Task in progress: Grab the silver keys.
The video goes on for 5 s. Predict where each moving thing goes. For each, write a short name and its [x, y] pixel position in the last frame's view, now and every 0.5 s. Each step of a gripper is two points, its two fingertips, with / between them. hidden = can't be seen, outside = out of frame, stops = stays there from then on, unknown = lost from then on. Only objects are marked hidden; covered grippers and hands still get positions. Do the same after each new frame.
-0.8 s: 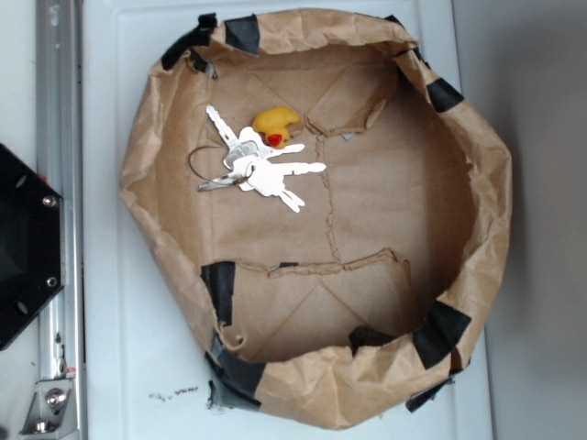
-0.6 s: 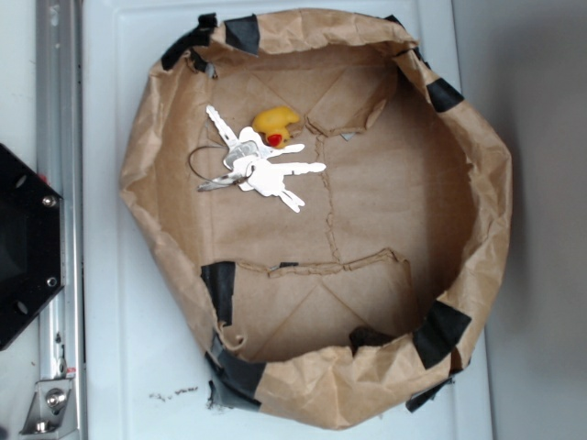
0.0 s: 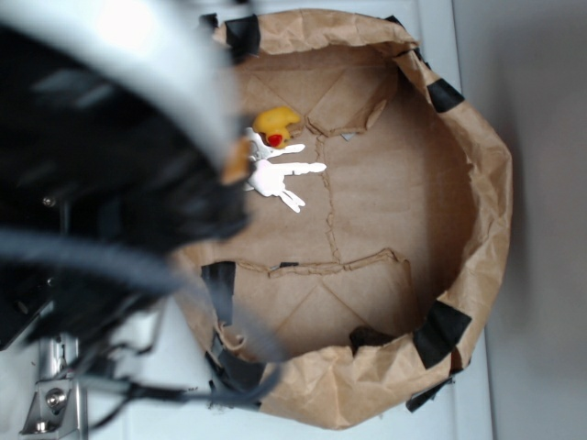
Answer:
black robot gripper: [160, 151]/[138, 243] [241, 113]/[218, 189] [258, 112]/[237, 181] [259, 115]/[238, 181] [255, 131]/[236, 201] [254, 146]/[235, 218] [261, 142]/[240, 209] [238, 142]/[220, 209] [253, 133]/[234, 195] [260, 140]/[247, 178] [281, 152]/[274, 170]

